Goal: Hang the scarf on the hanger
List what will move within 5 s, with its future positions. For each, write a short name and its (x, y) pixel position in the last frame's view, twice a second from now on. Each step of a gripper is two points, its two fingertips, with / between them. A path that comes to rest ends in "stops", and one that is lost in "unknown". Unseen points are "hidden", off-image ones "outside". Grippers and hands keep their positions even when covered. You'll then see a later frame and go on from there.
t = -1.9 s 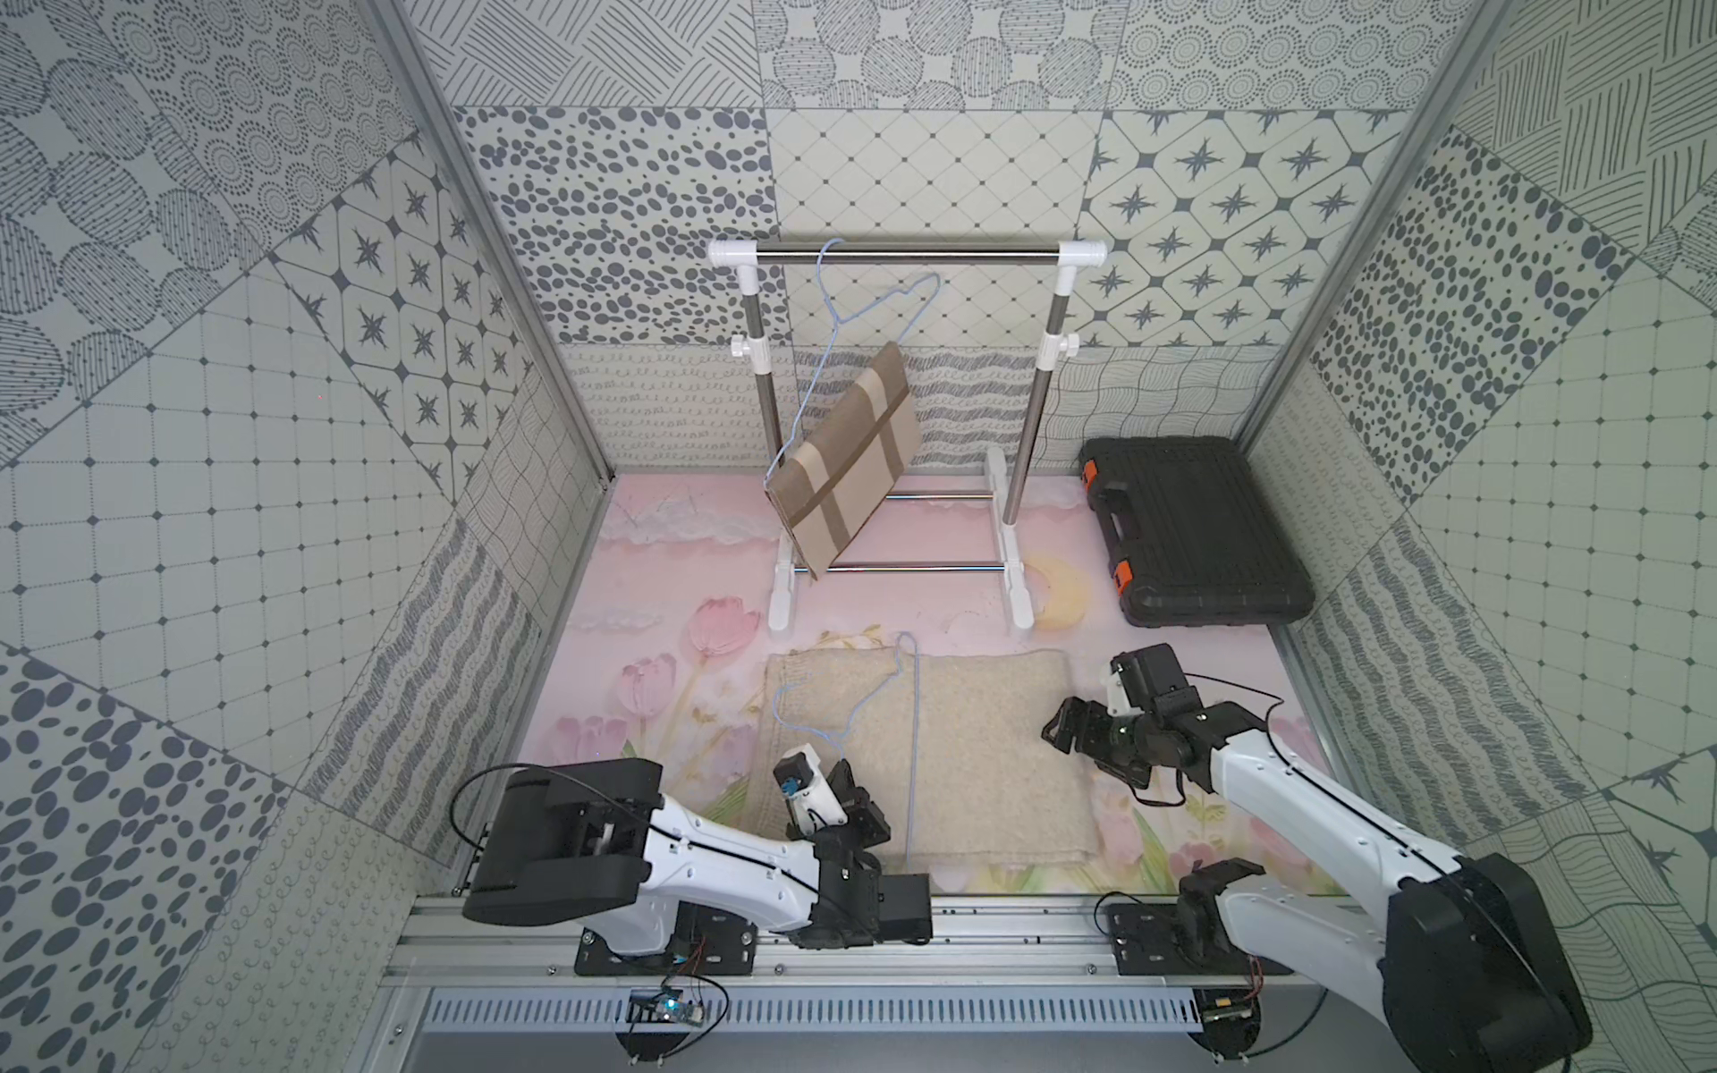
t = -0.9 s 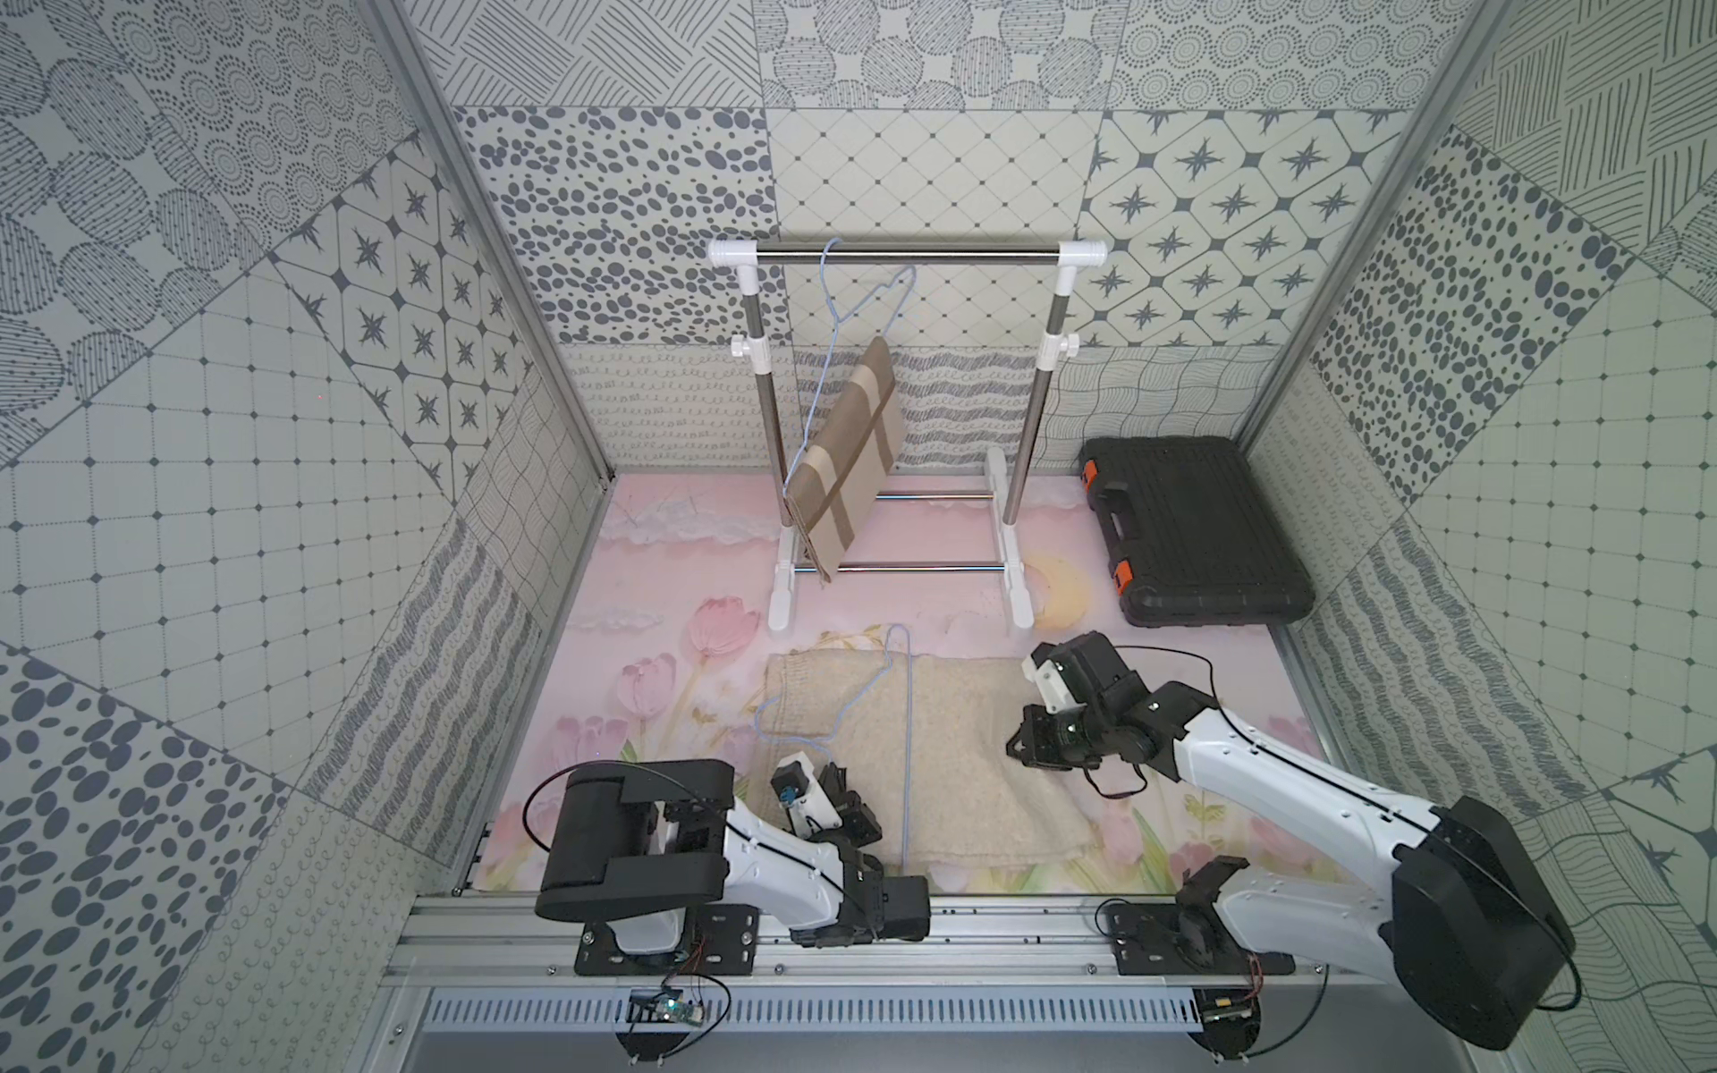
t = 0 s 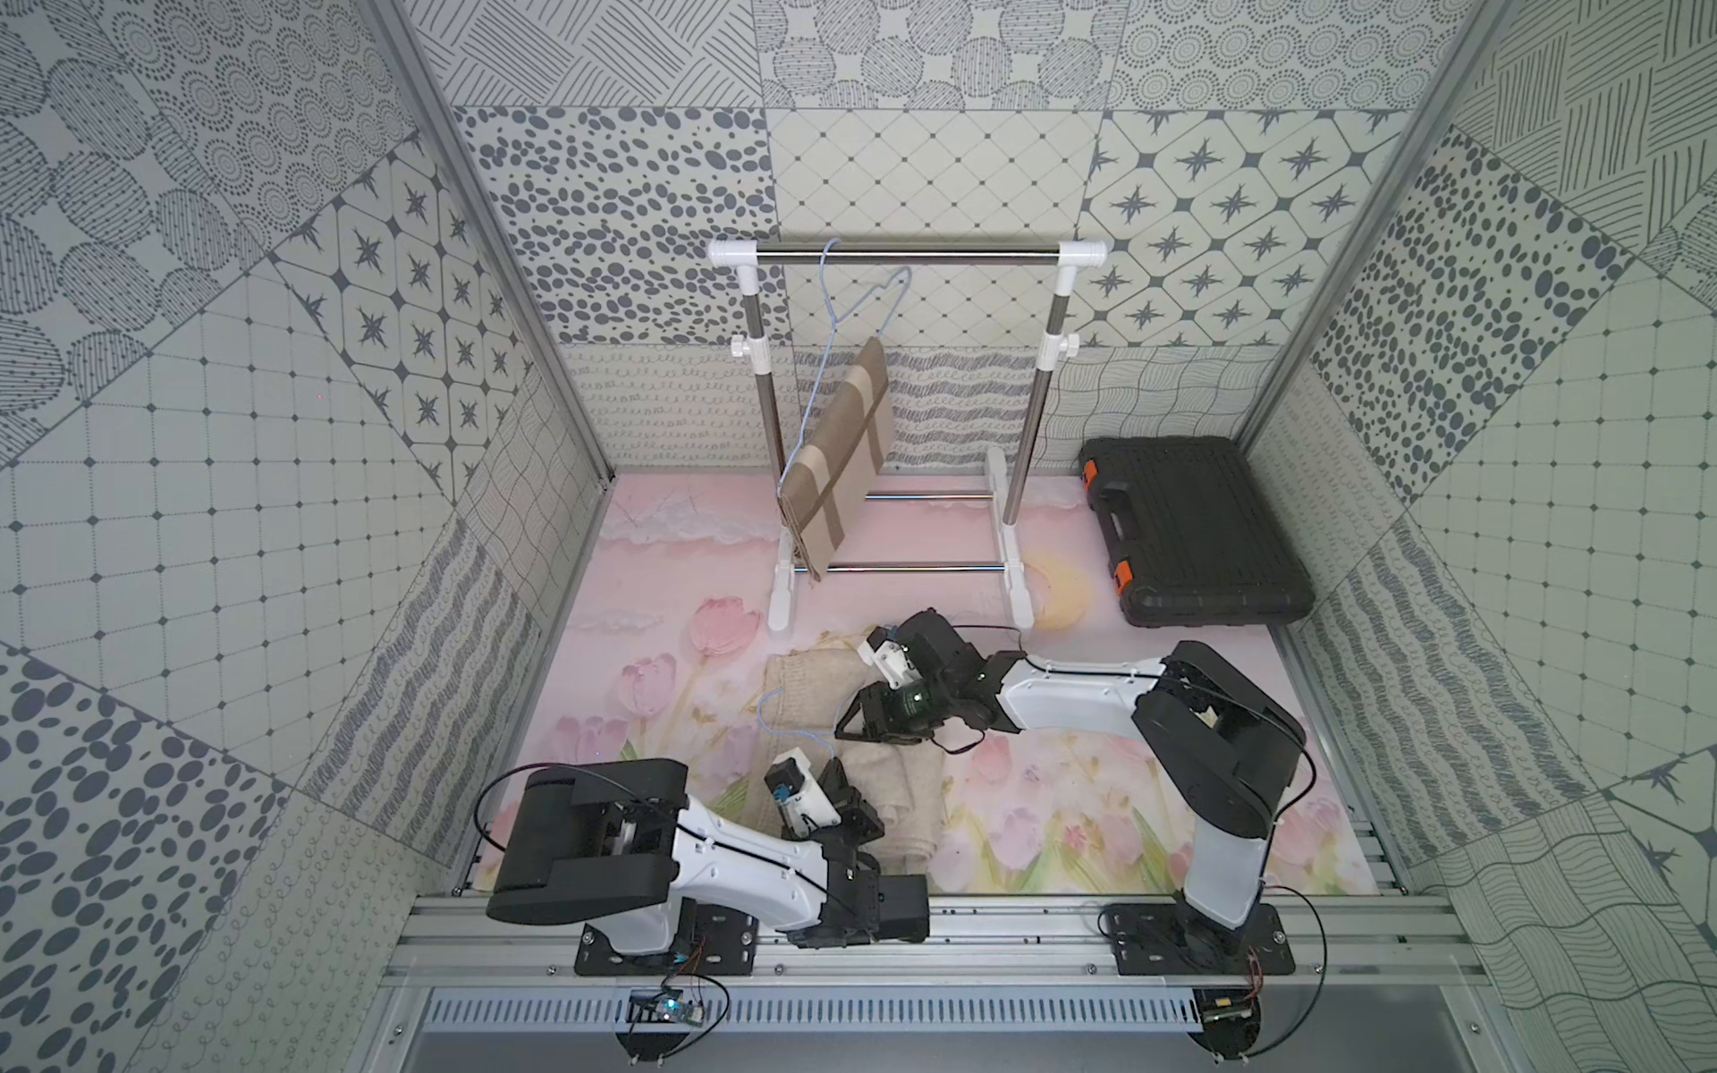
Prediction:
light blue wire hanger: (856, 735) (858, 735) (863, 735) (864, 733) (868, 732) (872, 730) (904, 724) (916, 720) (928, 712) (942, 703) (946, 706)
robot's left gripper: (834, 764)/(837, 763) (835, 764)/(838, 763) (844, 761)/(847, 760) (847, 762)/(850, 761) (854, 761)/(857, 760) (851, 763)/(869, 759) (810, 763)/(866, 757) (769, 759)/(827, 764) (852, 731)/(937, 761) (950, 645)/(1020, 706) (855, 643)/(909, 673)
robot's right gripper: (836, 734)/(859, 737) (864, 737)/(873, 736) (849, 767)/(873, 762) (844, 724)/(876, 723) (827, 720)/(849, 724) (840, 720)/(841, 721) (882, 692)/(883, 694) (899, 678)/(899, 680) (912, 670)/(912, 672) (930, 683)/(931, 683) (939, 692)/(940, 692)

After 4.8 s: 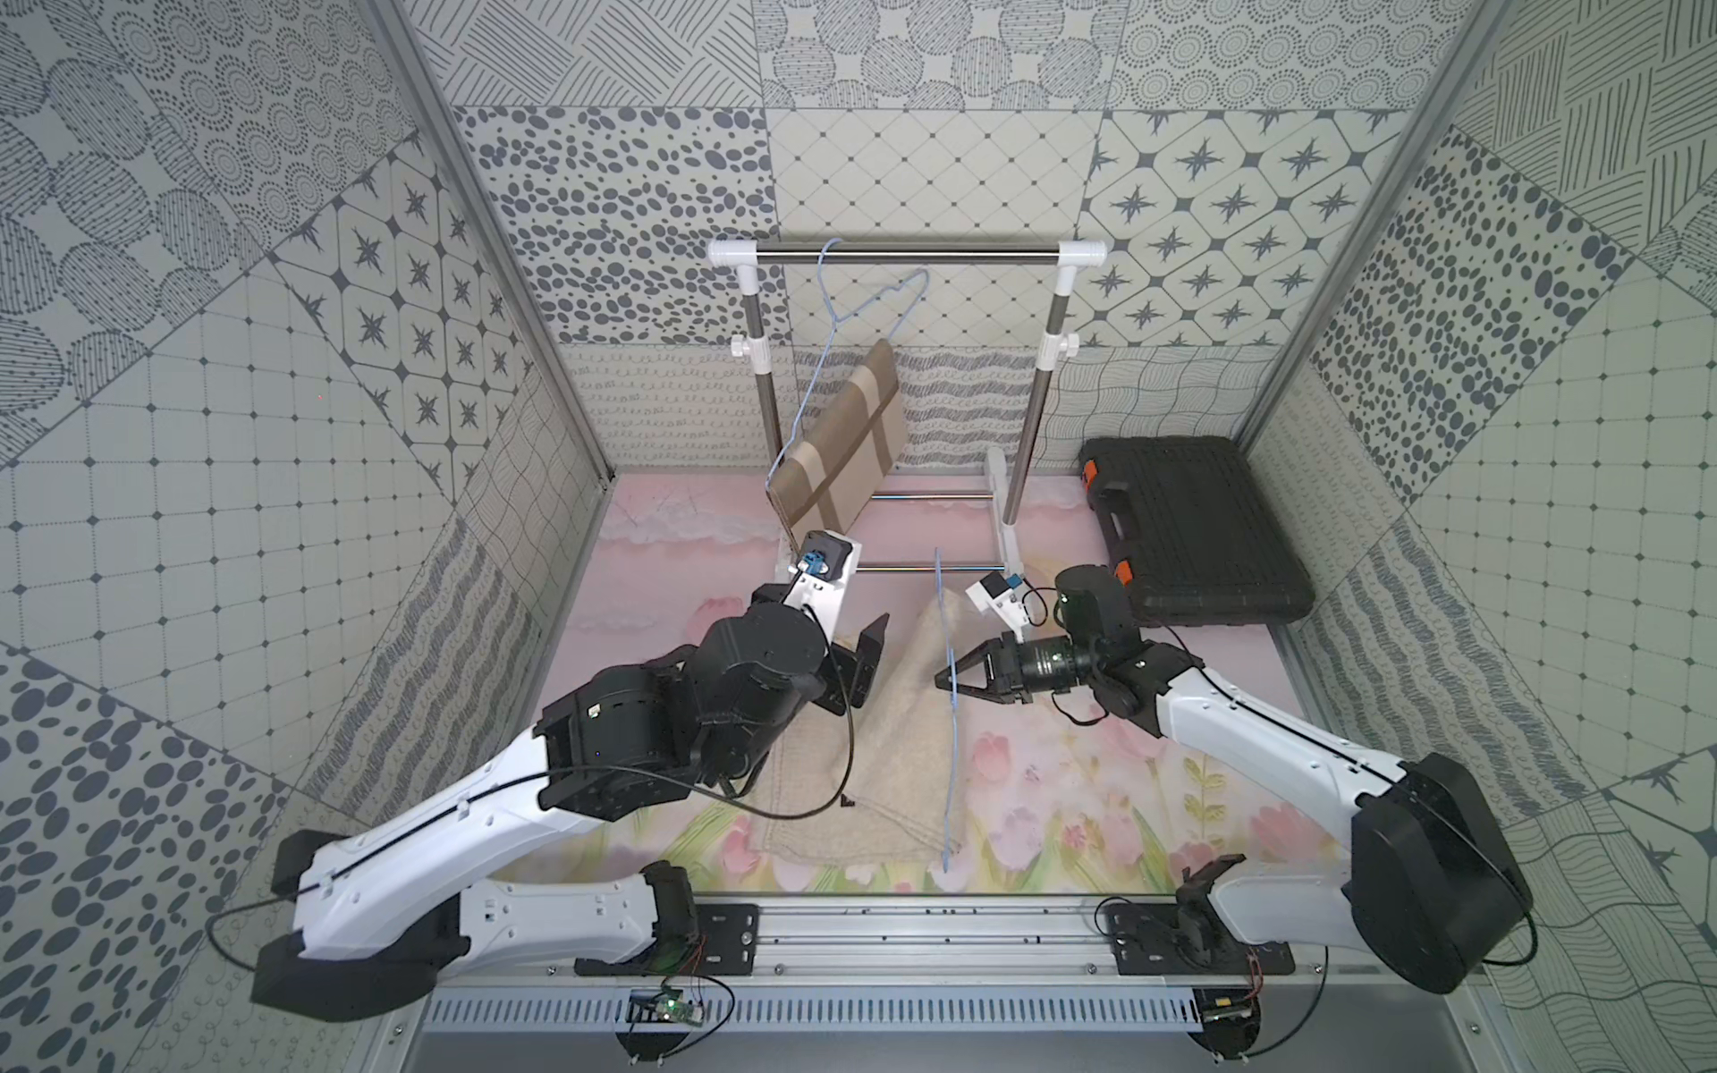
robot's left gripper: (825, 589)/(889, 622) (866, 699)/(914, 729) (872, 697)/(920, 720) (907, 687)/(914, 689) (884, 668)/(886, 668) (798, 718)/(800, 718) (751, 715)/(799, 701) (791, 749)/(826, 736) (784, 739)/(824, 721) (878, 731)/(921, 738) (947, 748)/(999, 767)

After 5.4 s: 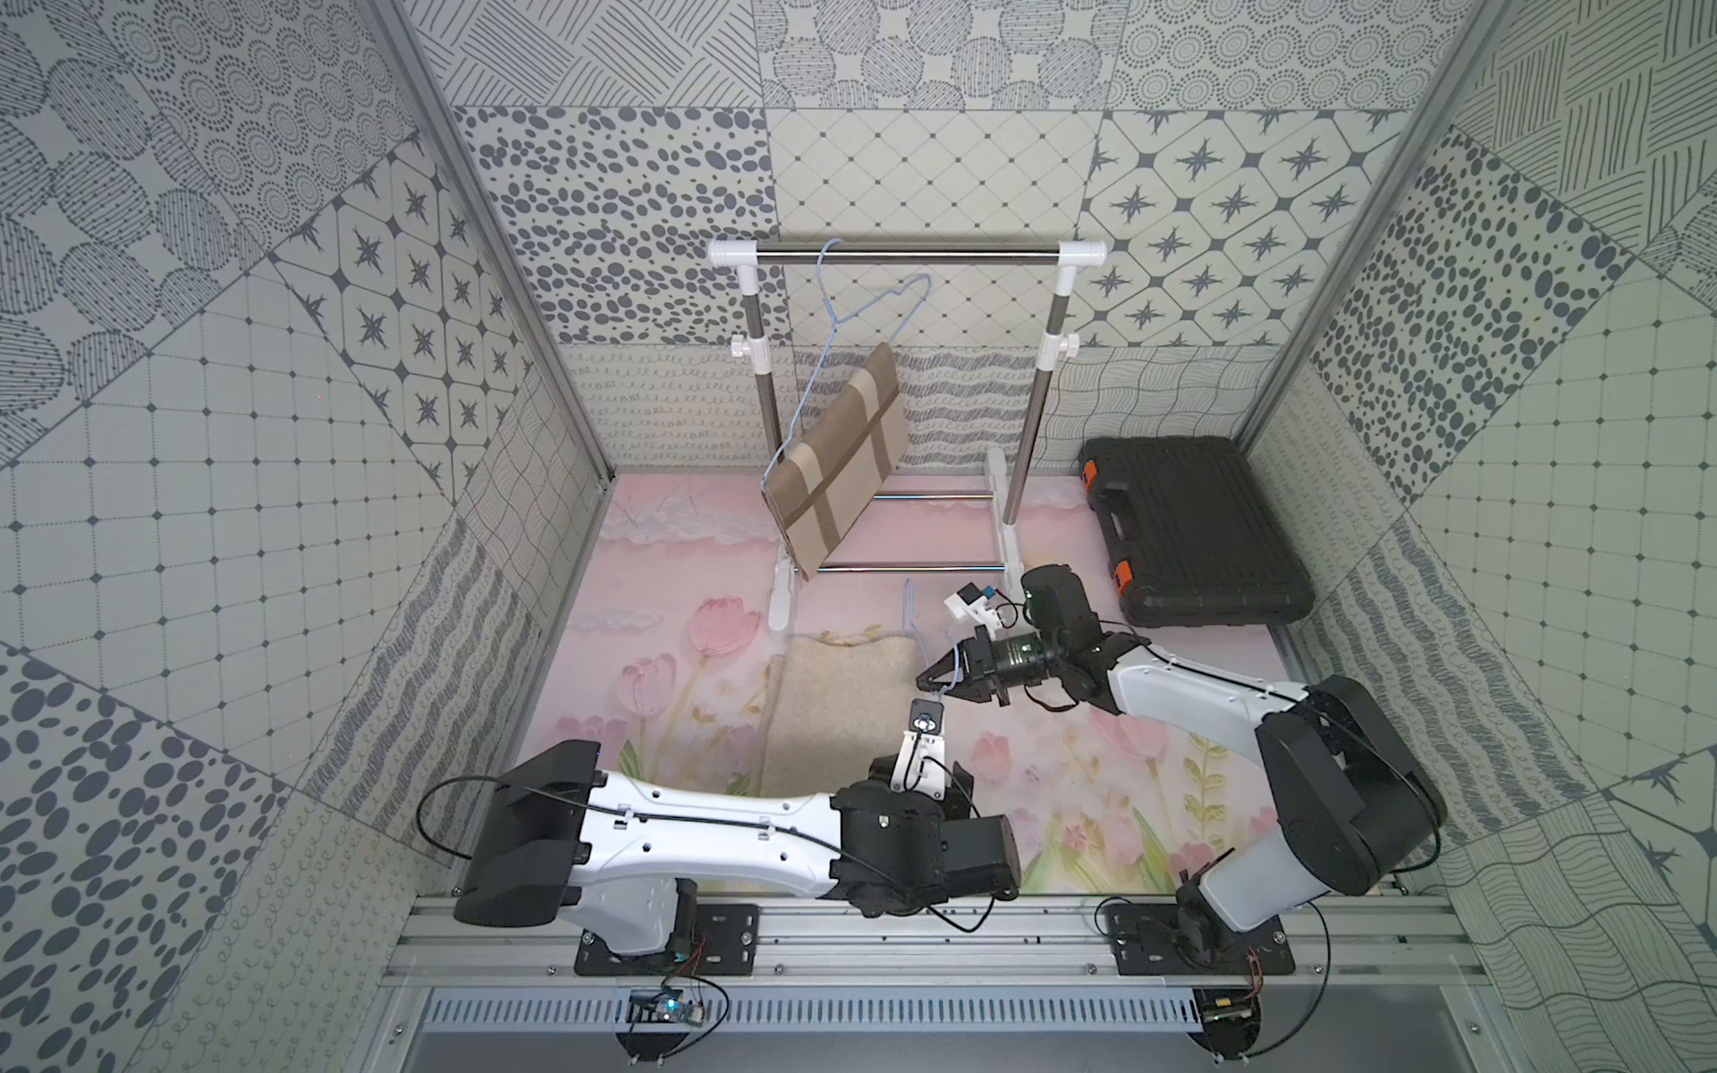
beige scarf: (842, 748) (842, 748) (841, 745) (849, 742) (873, 727) (894, 675) (904, 616) (921, 574) (935, 545) stops
light blue wire hanger: (923, 716) (923, 716) (915, 708) (900, 686) (884, 633) (890, 560) (912, 497) (936, 457) (950, 436) stops
robot's left gripper: (904, 758)/(955, 768) (907, 758)/(934, 761) (934, 761)/(937, 762) (922, 731)/(926, 732) (894, 674)/(898, 675) (896, 590)/(900, 591) (922, 525)/(925, 525) (947, 467)/(950, 467) (963, 451)/(966, 451) stops
robot's right gripper: (917, 685)/(918, 686) (918, 685)/(919, 687) (915, 685)/(916, 687) (912, 646)/(930, 670) (964, 610)/(981, 630) (972, 609)/(991, 632) (986, 596)/(1005, 620) (990, 595)/(1010, 616) (939, 584)/(964, 573) (925, 573)/(964, 557) (919, 524)/(959, 512)

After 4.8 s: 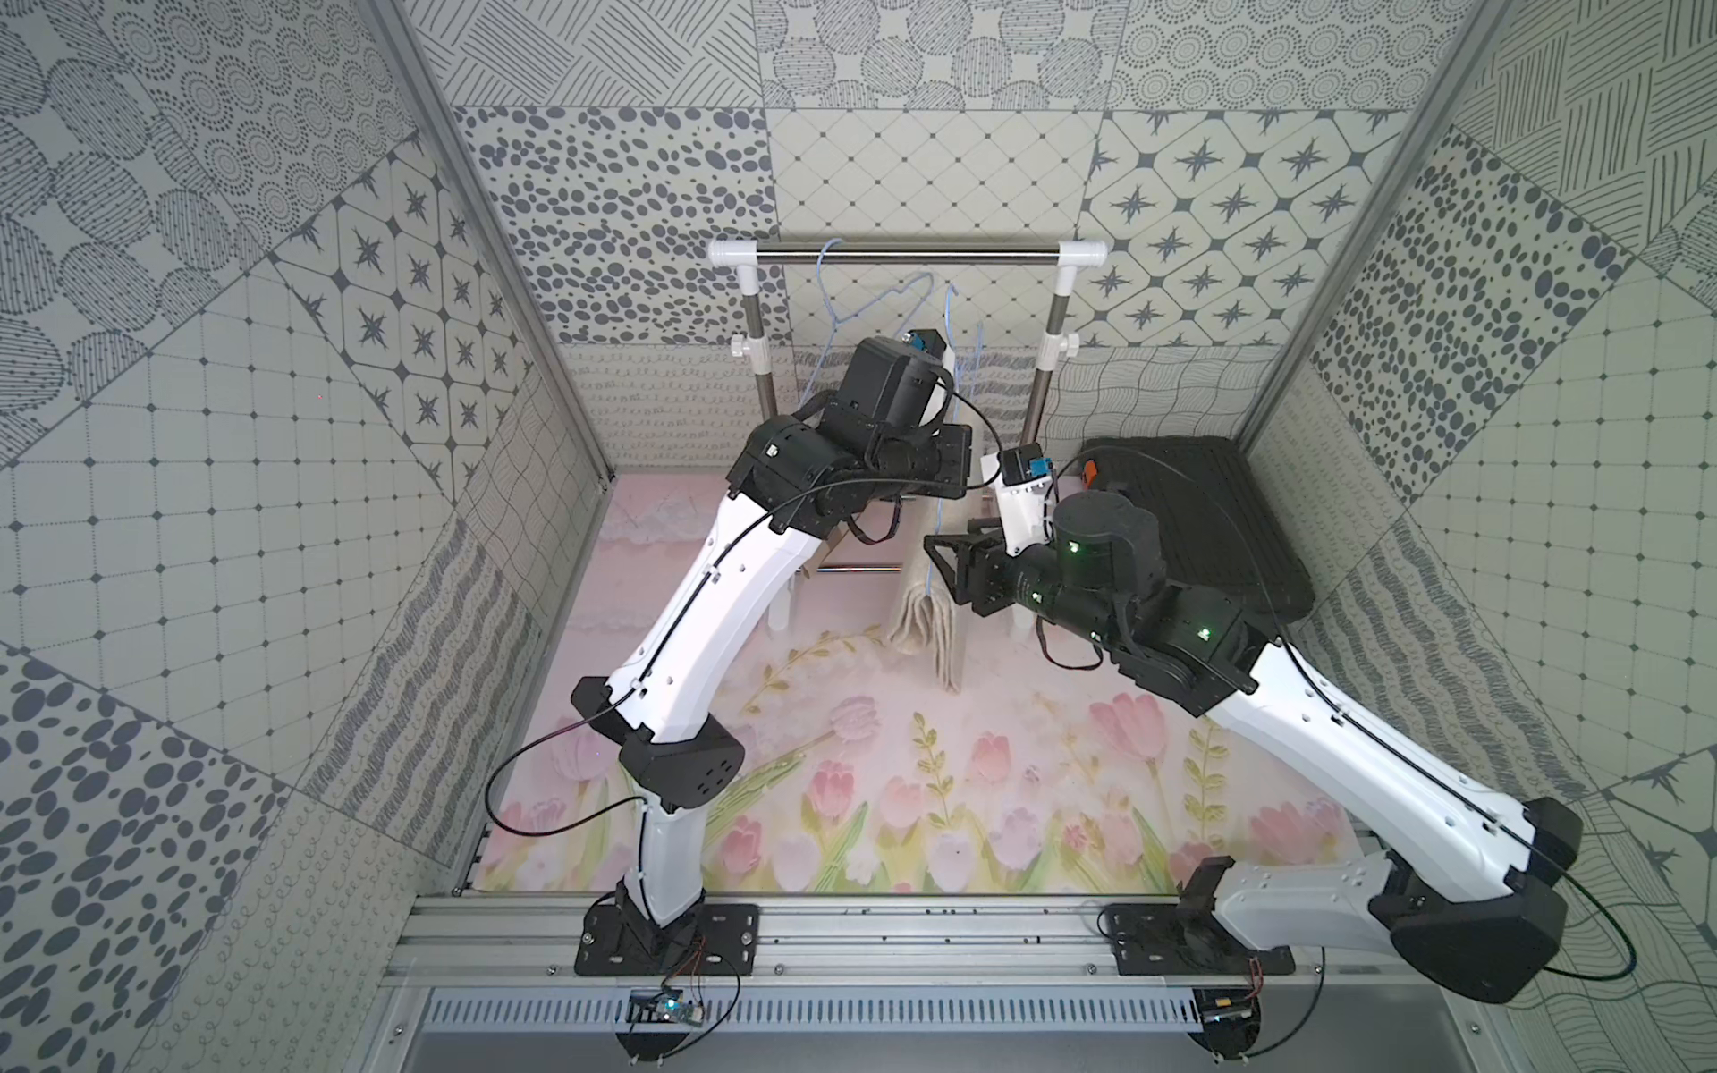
beige scarf: (934, 547) (928, 545) (942, 547) (958, 558) (986, 538) (1006, 526) (1011, 526) (1003, 522) (999, 528) (1000, 536) (1003, 506)
light blue wire hanger: (952, 437) (950, 437) (950, 437) (963, 445) (998, 418) (1021, 401) (1025, 396) (1021, 389) (1016, 390) (1012, 398) (1021, 372)
robot's left gripper: (958, 454)/(961, 454) (957, 457)/(960, 457) (917, 439)/(990, 441) (833, 453)/(899, 436) (872, 590)/(908, 560) (938, 589)/(954, 561) (928, 566)/(928, 540) (961, 534)/(959, 510) (963, 537)/(963, 536) (947, 577)/(947, 576) (968, 575)/(970, 555)
robot's right gripper: (925, 541)/(967, 527) (935, 496)/(939, 495) (947, 491)/(949, 491) (982, 480)/(985, 480) (1030, 448)/(1033, 449) (1042, 439)/(1044, 440) (1046, 432)/(1047, 432) (1046, 427)/(1047, 428) (1050, 425)/(1050, 426) (1050, 425)/(1052, 425) (1056, 408)/(1057, 408)

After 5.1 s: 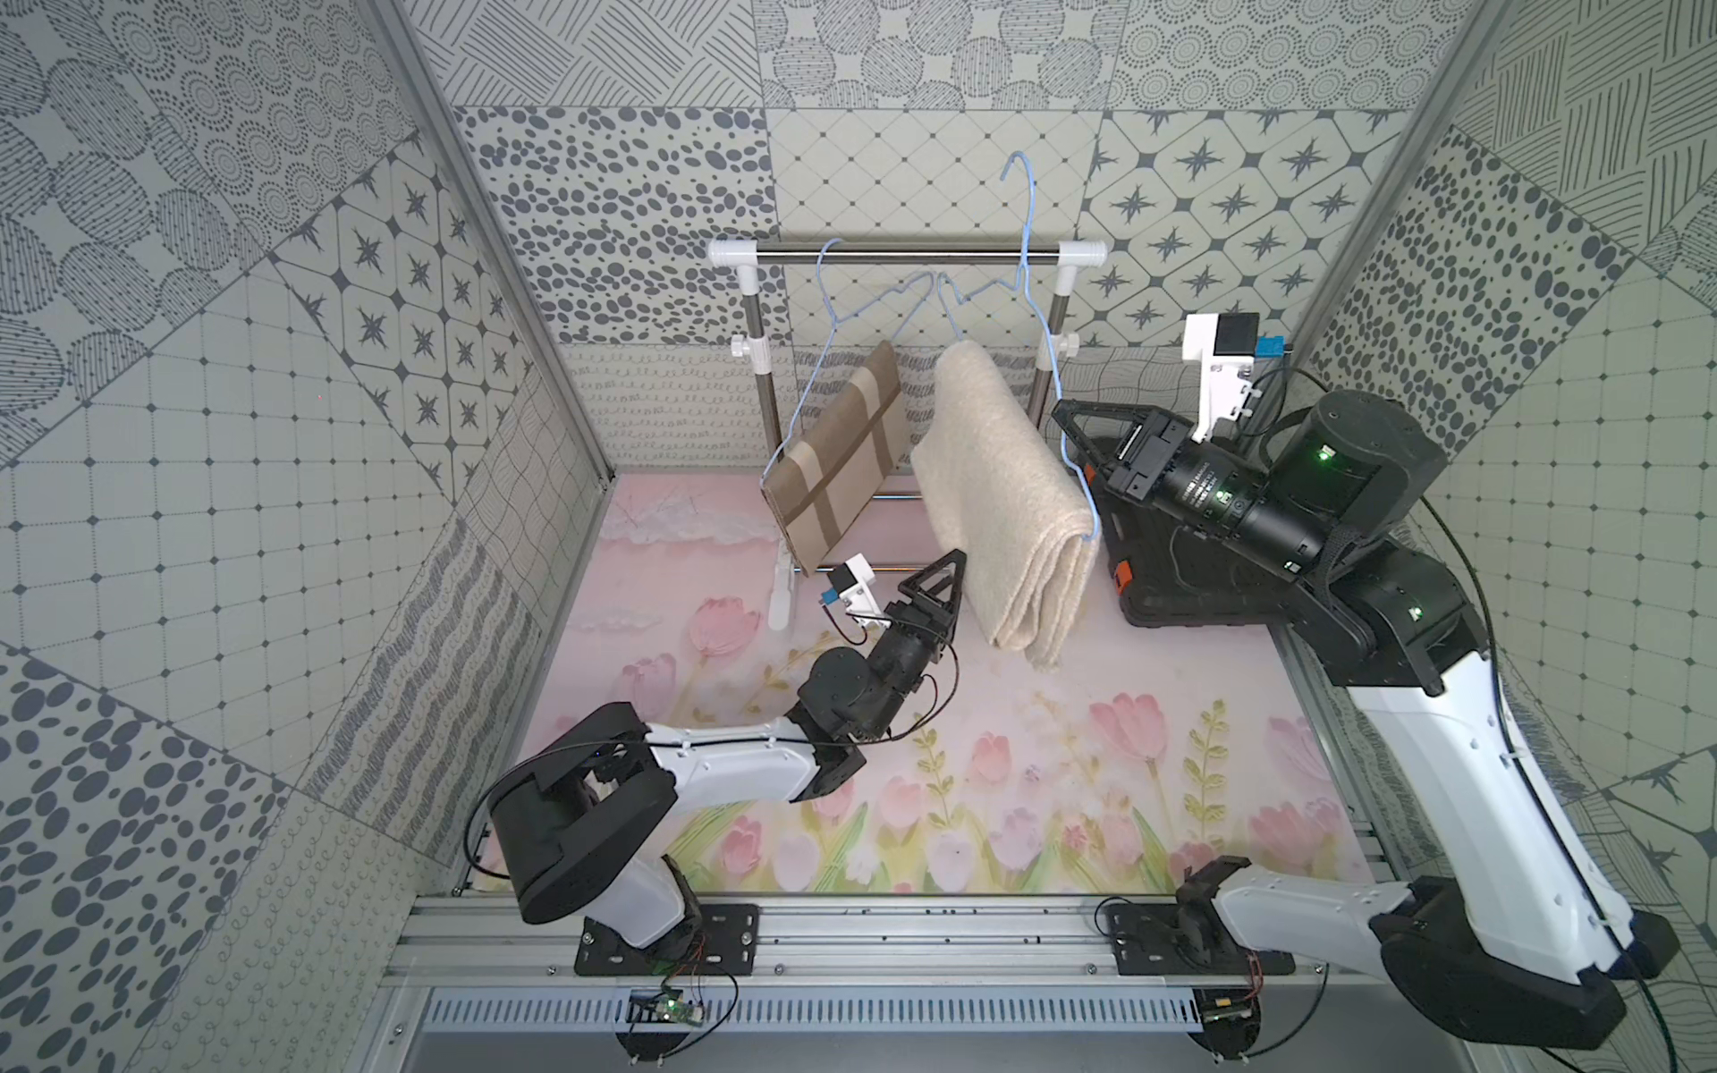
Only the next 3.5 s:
beige scarf: (1003, 502) (1003, 507) (985, 485) (975, 463) stops
robot's left gripper: (961, 575)/(963, 555) (869, 578)/(868, 558) (833, 578)/(837, 553) (808, 576)/(821, 551) (771, 560)/(814, 536) (725, 628)/(790, 620) (697, 657)/(759, 648) (705, 638)/(766, 632)
robot's right gripper: (1056, 407)/(1057, 408) (1043, 407)/(1044, 408) (1018, 389)/(1020, 390) (1013, 421)/(1015, 423) (1036, 462)/(1091, 481) (1091, 602)/(1155, 620) (1148, 598)/(1213, 618) (1099, 599)/(1161, 602)

